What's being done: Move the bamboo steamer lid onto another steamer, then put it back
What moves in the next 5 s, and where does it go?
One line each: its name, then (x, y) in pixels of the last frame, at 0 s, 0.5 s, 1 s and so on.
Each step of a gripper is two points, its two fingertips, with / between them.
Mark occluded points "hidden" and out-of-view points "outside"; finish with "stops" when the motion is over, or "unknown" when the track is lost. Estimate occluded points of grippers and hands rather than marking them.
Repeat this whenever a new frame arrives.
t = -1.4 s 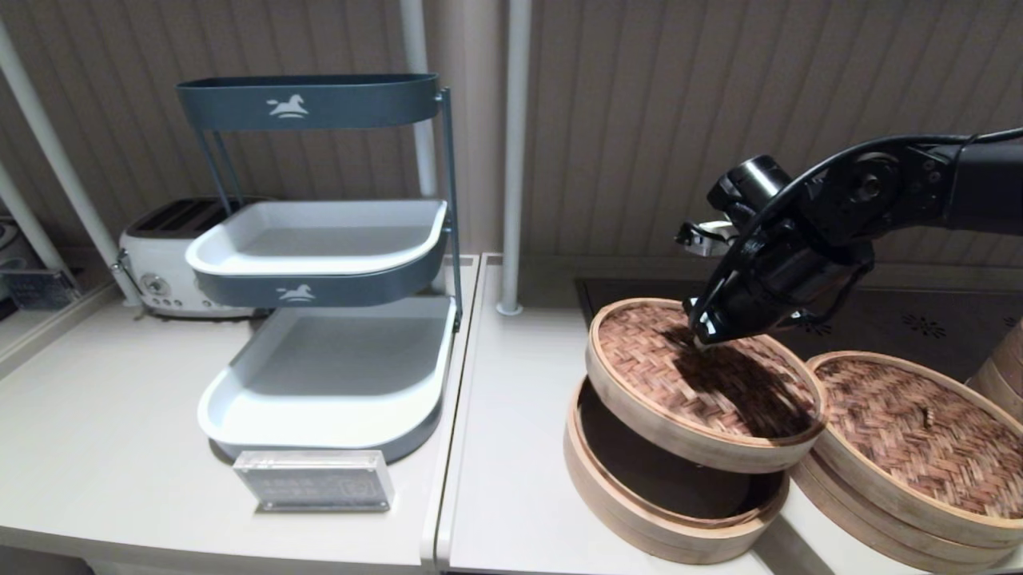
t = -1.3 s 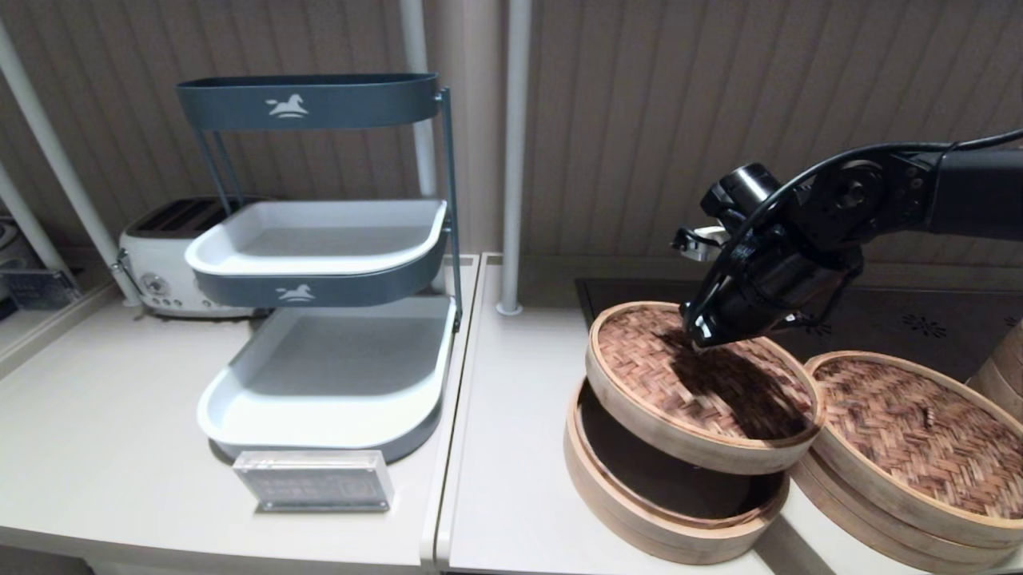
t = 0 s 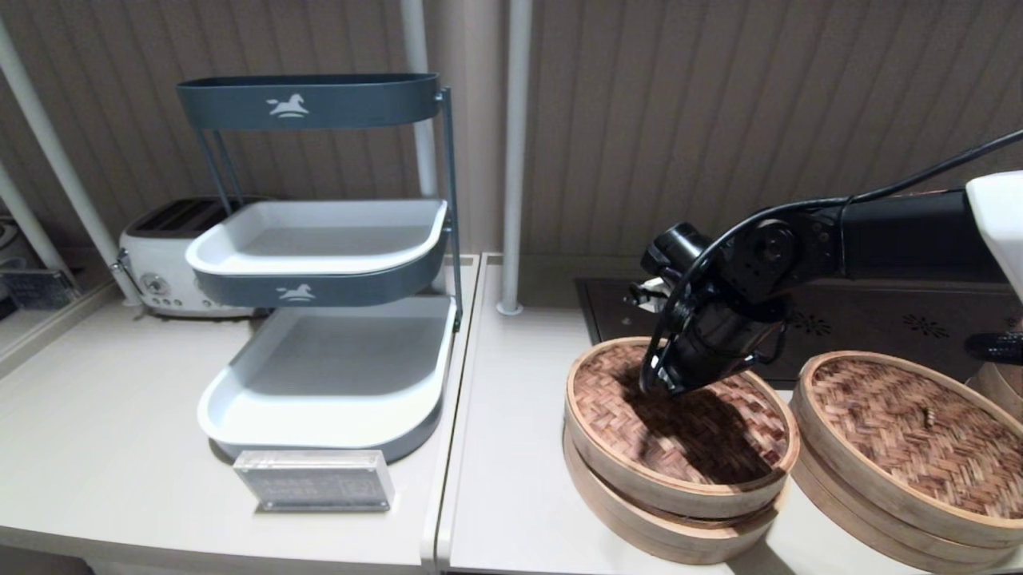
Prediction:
robot's right gripper: (676, 395)/(679, 394) (683, 401)/(686, 400) (683, 395)/(686, 394) (688, 396)/(691, 395) (687, 403)/(689, 402) (687, 407)/(690, 406) (684, 408)/(687, 407) (674, 408)/(694, 400) (668, 385)/(722, 366) (781, 343)/(804, 339) (1000, 454)/(1005, 453)

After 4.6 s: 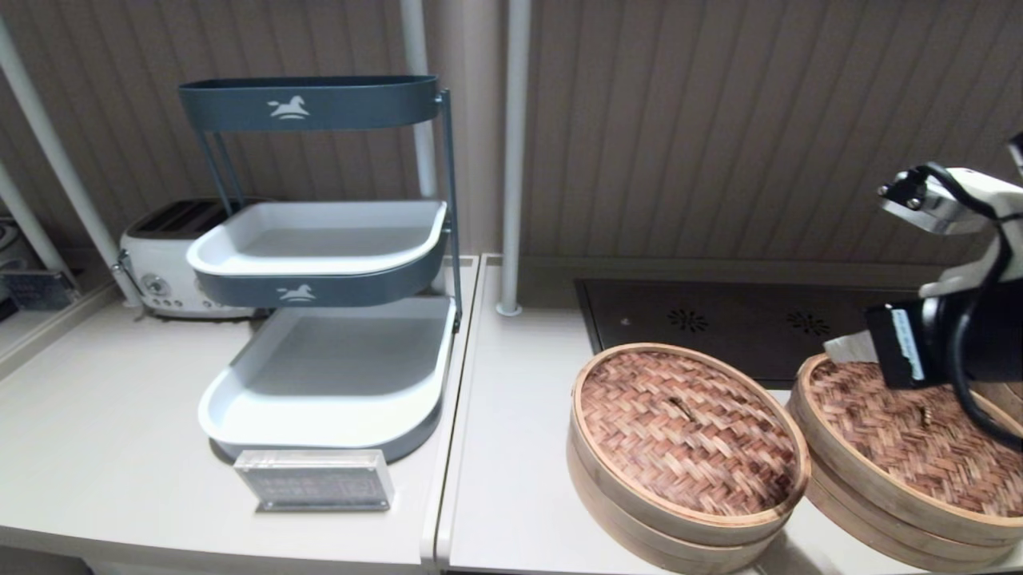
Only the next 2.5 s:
robot's right gripper: (829, 351)/(834, 350) outside outside outside outside outside

